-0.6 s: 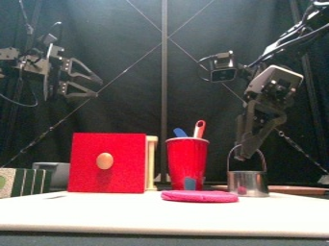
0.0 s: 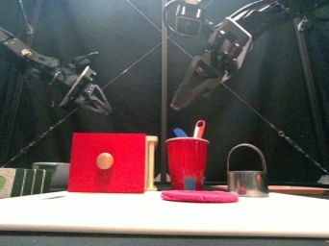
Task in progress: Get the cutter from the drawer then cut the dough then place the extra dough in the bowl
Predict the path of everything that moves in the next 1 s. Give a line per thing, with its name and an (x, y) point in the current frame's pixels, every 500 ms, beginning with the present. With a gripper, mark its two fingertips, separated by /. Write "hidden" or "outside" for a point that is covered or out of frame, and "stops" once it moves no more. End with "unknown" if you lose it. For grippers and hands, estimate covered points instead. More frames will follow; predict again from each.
left gripper: (111, 110)/(106, 115) (125, 129)/(121, 132) (135, 141)/(131, 143)
right gripper: (172, 106)/(176, 109) (115, 127)/(121, 131) (88, 160)/(95, 164)

